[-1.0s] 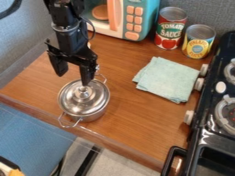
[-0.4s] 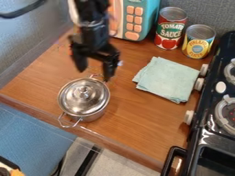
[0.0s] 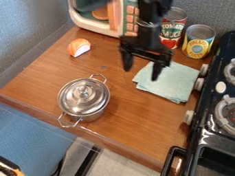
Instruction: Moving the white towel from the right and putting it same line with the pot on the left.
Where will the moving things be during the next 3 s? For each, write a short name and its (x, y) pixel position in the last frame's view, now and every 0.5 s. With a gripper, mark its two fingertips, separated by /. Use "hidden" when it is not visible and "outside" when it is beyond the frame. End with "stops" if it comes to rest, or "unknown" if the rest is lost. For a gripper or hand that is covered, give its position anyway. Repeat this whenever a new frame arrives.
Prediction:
pale green folded towel: (167, 79) (167, 79) (167, 80) (166, 77) (154, 71) (131, 64) (118, 60)
black robot gripper: (127, 71)/(154, 80) (148, 79)/(175, 85) (164, 83)/(190, 91) (163, 81)/(188, 88) (152, 75)/(176, 82) (130, 67)/(151, 73) (116, 63)/(137, 69)

